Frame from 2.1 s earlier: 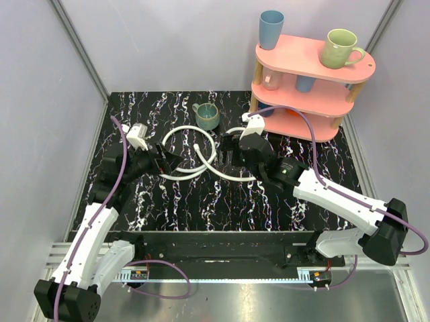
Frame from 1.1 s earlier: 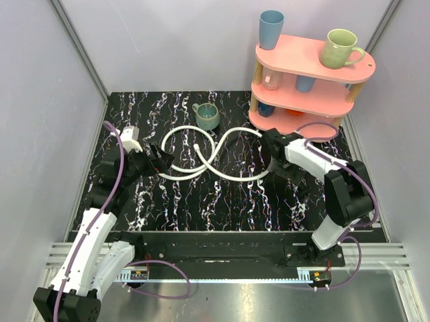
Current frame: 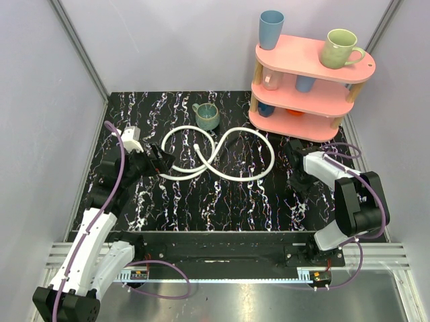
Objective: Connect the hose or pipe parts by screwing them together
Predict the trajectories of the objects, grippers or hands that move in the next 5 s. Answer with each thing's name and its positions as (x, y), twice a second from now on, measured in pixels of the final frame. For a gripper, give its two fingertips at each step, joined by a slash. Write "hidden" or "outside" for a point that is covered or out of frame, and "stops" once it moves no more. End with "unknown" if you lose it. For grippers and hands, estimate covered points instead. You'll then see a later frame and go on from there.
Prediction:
black pipe fitting: (301, 187) (301, 187) (288, 185) (231, 179) (203, 190) (198, 196) (198, 199) (198, 199) (201, 186) (204, 169) (202, 165)
left gripper: (175, 157)/(167, 170) (175, 157)/(166, 170) (175, 158)/(167, 171) (180, 164)/(174, 173) (195, 175)/(190, 180) (201, 180)/(199, 185) (204, 191)/(203, 196) (204, 192)/(203, 197) (203, 181)/(202, 186) (203, 165)/(201, 170) (200, 162)/(199, 167)
right gripper: (298, 193)/(309, 191) (296, 190)/(306, 192) (284, 186)/(290, 189) (230, 177)/(232, 183) (205, 188)/(207, 195) (202, 193)/(204, 200) (204, 194)/(205, 201) (204, 195)/(205, 201) (202, 186)/(201, 193) (200, 174)/(197, 182) (198, 171)/(196, 177)

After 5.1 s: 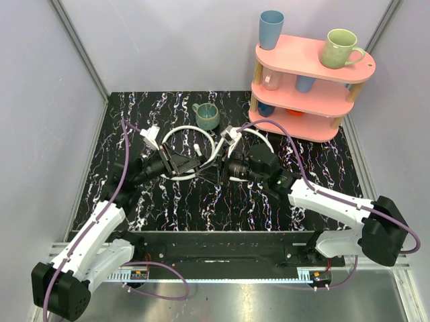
black pipe fitting: (201, 164) (200, 164) (199, 178) (198, 185) (199, 188) (199, 188) (190, 181) (165, 163) (150, 163) stops
left gripper: (200, 161)/(198, 166) (198, 162)/(197, 167) (197, 171)/(196, 176) (198, 185)/(197, 190) (200, 190)/(199, 193) (200, 191)/(199, 195) (193, 183)/(191, 187) (170, 164)/(167, 168) (156, 166)/(153, 171) stops
right gripper: (198, 170)/(196, 175) (197, 171)/(196, 176) (203, 183)/(202, 191) (202, 190)/(201, 198) (202, 192)/(201, 200) (202, 191)/(201, 201) (202, 187)/(206, 198) (199, 170)/(212, 182) (193, 149)/(204, 160) stops

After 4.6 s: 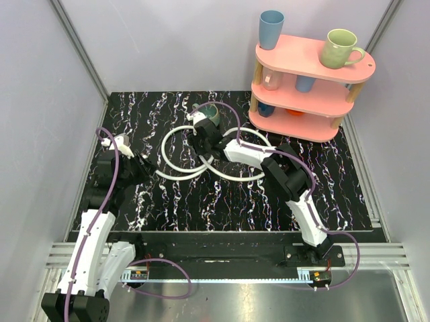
black pipe fitting: (150, 164) (150, 164) (150, 164) (157, 165) (174, 169) (185, 172) (190, 174) (196, 177) stops
left gripper: (156, 166)/(153, 171) (156, 166)/(153, 171) (157, 166)/(153, 171) (164, 167)/(161, 171) (179, 169)/(176, 174) (187, 172)/(186, 176) (192, 175)/(191, 179) (198, 178)/(197, 182) stops
right gripper: (191, 146)/(203, 158) (192, 148)/(202, 158) (194, 151)/(201, 158) (199, 160)/(203, 165) (206, 171)/(207, 177) (211, 180)/(210, 186) (213, 181)/(213, 188) stops

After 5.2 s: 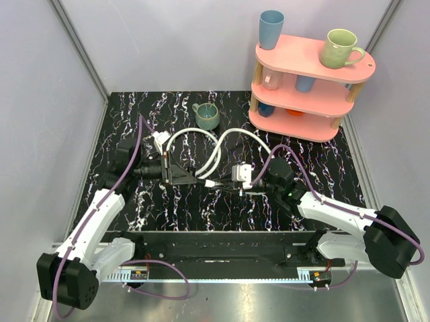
white flexible hose: (218, 161) (218, 161) (218, 162) (218, 162) (218, 162) (216, 163) (216, 166) stops
black pipe fitting: (194, 178) (195, 176) (196, 174) (195, 177) (194, 178) (197, 183) (196, 180) (192, 177) (168, 171) (158, 174) (160, 176)
left gripper: (198, 180)/(197, 184) (200, 178)/(199, 182) (200, 174)/(198, 179) (198, 179)/(197, 183) (198, 180)/(196, 186) (199, 185)/(198, 191) (199, 183)/(198, 188) (197, 181)/(196, 185) (174, 171)/(171, 175) (164, 175)/(161, 179) (166, 176)/(164, 180)
right gripper: (213, 181)/(213, 188) (213, 180)/(213, 188) (214, 179)/(213, 187) (214, 181)/(213, 188) (213, 181)/(212, 188) (214, 187)/(213, 194) (214, 182)/(212, 191) (218, 169)/(213, 185) (202, 187)/(216, 197) (200, 190)/(211, 204) (198, 192)/(210, 207)

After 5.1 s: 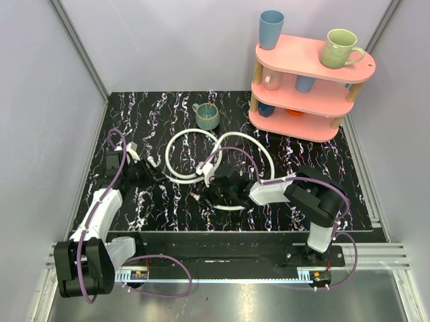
black pipe fitting: (160, 176) (162, 176) (163, 177) (163, 177) (163, 176) (168, 161) (181, 172) (187, 177) stops
left gripper: (167, 176)/(164, 180) (169, 177)/(166, 181) (170, 178)/(167, 182) (171, 178)/(168, 182) (171, 177)/(168, 181) (173, 162)/(170, 167) (185, 174)/(183, 178) (190, 179)/(189, 183) stops
right gripper: (198, 193)/(210, 207) (198, 193)/(210, 208) (198, 194)/(210, 208) (198, 194)/(209, 208) (200, 196)/(203, 203) (203, 188)/(202, 194) (205, 189)/(204, 196) (208, 190)/(206, 197) stops

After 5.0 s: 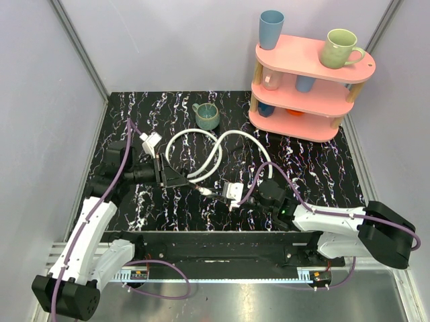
black pipe fitting: (186, 179) (188, 182) (189, 184) (189, 184) (190, 183) (192, 179) (195, 179) (196, 176) (192, 171) (186, 169) (184, 166)
left gripper: (189, 181)/(187, 185) (190, 183)/(189, 187) (191, 185)/(190, 189) (191, 185)/(190, 189) (193, 185)/(192, 189) (195, 180)/(194, 184) (199, 181)/(197, 185) (200, 177)/(198, 182) (196, 172)/(194, 177) (189, 168)/(187, 173) (185, 163)/(182, 168)
right gripper: (210, 191)/(208, 197) (209, 192)/(207, 198) (205, 190)/(204, 197) (204, 190)/(203, 197) (205, 189)/(204, 196) (207, 185)/(205, 192) (209, 187)/(206, 193) (210, 183)/(208, 189) (209, 178)/(207, 185) (208, 173)/(206, 180) (204, 172)/(202, 178)

